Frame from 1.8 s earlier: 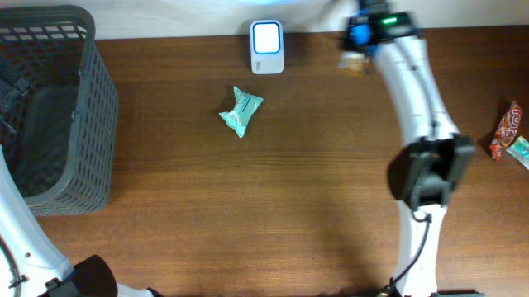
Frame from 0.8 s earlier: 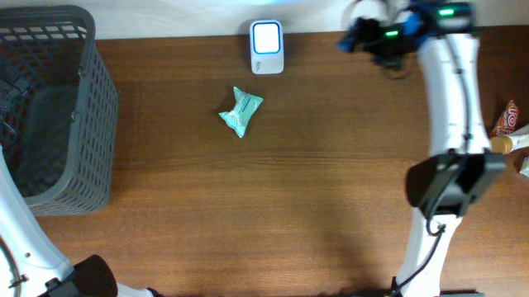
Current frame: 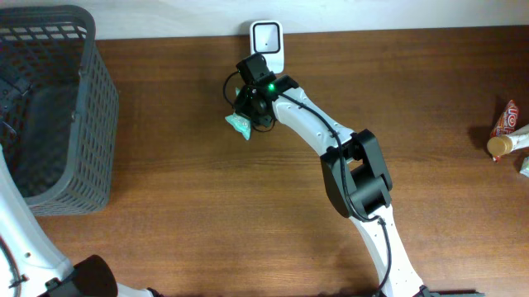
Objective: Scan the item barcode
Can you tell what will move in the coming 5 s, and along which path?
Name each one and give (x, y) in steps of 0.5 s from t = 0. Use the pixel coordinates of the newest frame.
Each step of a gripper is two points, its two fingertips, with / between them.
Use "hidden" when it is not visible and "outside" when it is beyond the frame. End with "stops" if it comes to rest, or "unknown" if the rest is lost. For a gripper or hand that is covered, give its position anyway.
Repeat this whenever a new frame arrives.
teal wipes packet: (244, 115) hidden hidden (494, 134) (506, 173) hidden (506, 173) stops
robot's right gripper: (241, 110)/(247, 114) (273, 33)/(277, 32) (375, 18)/(376, 18) outside outside (409, 187)/(458, 208) (392, 202)/(440, 212) (362, 196)/(406, 182) (364, 185)/(408, 173) (366, 180)/(410, 172) (374, 179)/(418, 177)

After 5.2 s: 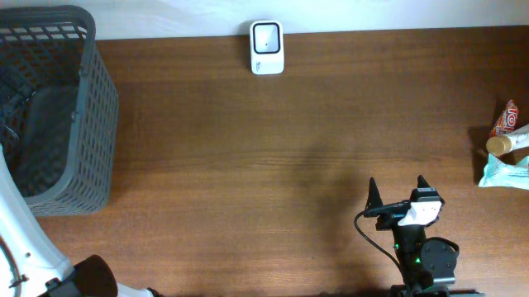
robot's left gripper: outside/(6, 89) outside/(6, 89) (9, 111)/(67, 72) (77, 119)/(136, 93) (112, 172)/(156, 154) (115, 183)/(160, 173) (123, 192)/(168, 184) (129, 189)/(175, 186) stops

